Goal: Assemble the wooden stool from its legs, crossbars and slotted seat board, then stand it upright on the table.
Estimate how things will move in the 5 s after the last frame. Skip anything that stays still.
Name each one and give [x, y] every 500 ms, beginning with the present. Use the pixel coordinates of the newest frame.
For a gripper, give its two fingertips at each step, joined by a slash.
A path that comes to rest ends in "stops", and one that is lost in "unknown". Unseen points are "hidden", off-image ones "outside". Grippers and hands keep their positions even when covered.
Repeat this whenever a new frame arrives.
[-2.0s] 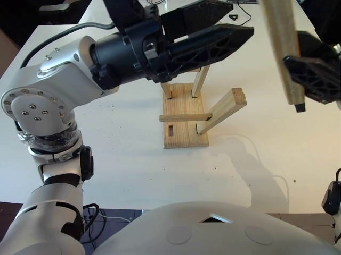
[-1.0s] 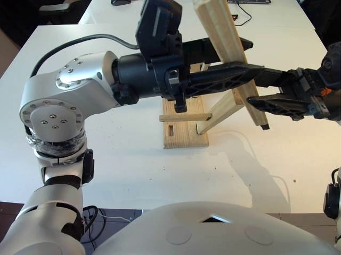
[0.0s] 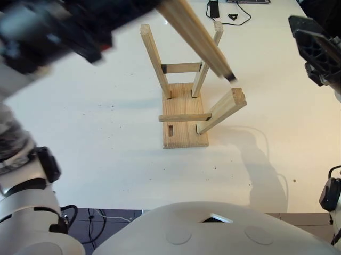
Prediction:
wooden stool leg: [189, 27] [172, 58] [155, 90] [142, 116] [144, 118] [142, 120] [145, 127] [149, 131] [162, 121] [171, 101] [172, 97]
wooden stool with slotted seat: [189, 98] [190, 98] [190, 98] [190, 98] [192, 97] [188, 101] [187, 109] [190, 110] [199, 102] [198, 84] [197, 82]
left gripper: outside outside outside [155, 123]/[151, 104] [155, 125]/[152, 108] [152, 128]/[151, 110] [157, 137]/[156, 120] [161, 141]/[161, 123] [174, 130]/[173, 113] [182, 108]/[178, 93] [183, 103]/[178, 89]
right gripper: [295, 33]/[289, 18] [282, 52]/[279, 37] [270, 71]/[269, 57] [259, 87]/[261, 73] [258, 88]/[259, 74] [255, 92]/[257, 78] [247, 101]/[250, 85] [241, 104]/[245, 88] [244, 65]/[254, 54] [214, 30]/[233, 10] [182, 76]/[199, 63]

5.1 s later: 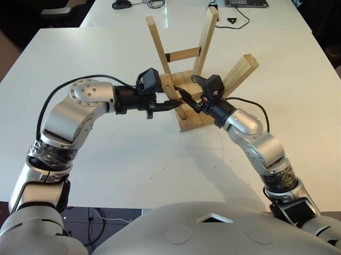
wooden stool leg: [173, 97] [174, 96] [175, 96] [175, 95] [175, 95] [171, 96] [176, 94] [173, 93] [184, 95] [195, 102] [204, 107]
wooden stool with slotted seat: [197, 82] [198, 82] [198, 82] [198, 81] [199, 82] [197, 84] [200, 81] [194, 79] [193, 81] [190, 86] [188, 89]
left gripper: [183, 103]/[178, 89] [184, 103]/[180, 89] [184, 103]/[180, 89] [184, 102]/[180, 88] [185, 102]/[181, 88] [181, 104]/[178, 89] [186, 101]/[182, 87] [186, 102]/[181, 86] [190, 111]/[183, 93] [178, 125]/[170, 108] [158, 124]/[148, 110]
right gripper: [176, 87]/[192, 76] [242, 45]/[255, 35] [272, 30]/[286, 22] [246, 66]/[264, 59] [260, 64]/[281, 58] [237, 71]/[256, 67] [277, 70]/[296, 68] [223, 82]/[240, 75] [224, 91]/[240, 82] [231, 94]/[246, 85] [236, 101]/[248, 91]

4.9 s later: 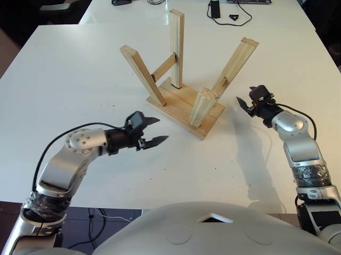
wooden stool leg: [204, 107] [204, 107] [212, 110] [227, 113] [237, 108] [244, 99] [236, 78] [229, 84] [228, 88] [225, 89] [225, 89]
wooden stool with slotted seat: [188, 89] [187, 89] [184, 94] [185, 102] [192, 105] [197, 105] [195, 101] [194, 108] [194, 113] [192, 114] [192, 114]
left gripper: [169, 136]/[160, 120] [140, 98]/[128, 88] [145, 106]/[134, 96] [145, 126]/[132, 114] [149, 136]/[138, 122] [151, 141]/[141, 126] [143, 130]/[133, 114] [142, 127]/[131, 111] [145, 138]/[135, 120] [149, 151]/[139, 133] [151, 152]/[143, 136]
right gripper: [237, 97]/[250, 87] [229, 109]/[240, 98] [221, 111]/[230, 99] [223, 120]/[230, 107] [230, 129]/[236, 115] [237, 136]/[241, 120] [240, 135]/[242, 116] [241, 135]/[244, 115] [243, 139]/[245, 120] [239, 142]/[241, 125] [234, 146]/[236, 129]

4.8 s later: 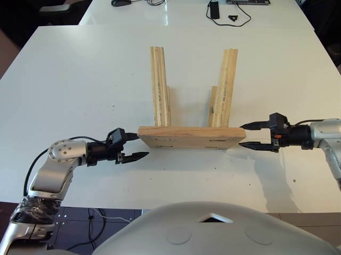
wooden stool leg: [225, 89] [225, 89] [224, 90] [222, 87] [230, 87] [234, 90] [237, 92] [227, 85] [214, 74] [205, 68] [204, 69]
wooden stool with slotted seat: [192, 114] [191, 114] [190, 115] [190, 113] [196, 119] [202, 96] [208, 66] [200, 54] [188, 48] [179, 44] [175, 45]
left gripper: [149, 153]/[141, 136] [154, 151]/[146, 135] [159, 149]/[151, 134] [160, 149]/[155, 137] [162, 160]/[157, 150] [161, 126]/[156, 119] [161, 80]/[154, 77] [151, 56]/[140, 58] [140, 37]/[123, 44] [137, 56]/[117, 60] [142, 101]/[121, 98]
right gripper: [238, 143]/[239, 127] [228, 149]/[230, 132] [218, 154]/[221, 137] [215, 149]/[218, 138] [227, 158]/[231, 148] [244, 127]/[245, 124] [262, 85]/[258, 92] [266, 51]/[270, 57] [267, 19]/[281, 21] [257, 35]/[276, 35] [237, 92]/[254, 91]

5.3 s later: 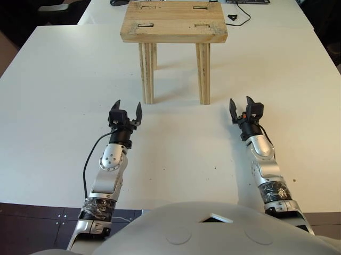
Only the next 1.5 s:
left gripper: [140, 101]/[120, 99] [128, 99]/[108, 99] [128, 98]/[108, 98] [132, 102]/[112, 102]

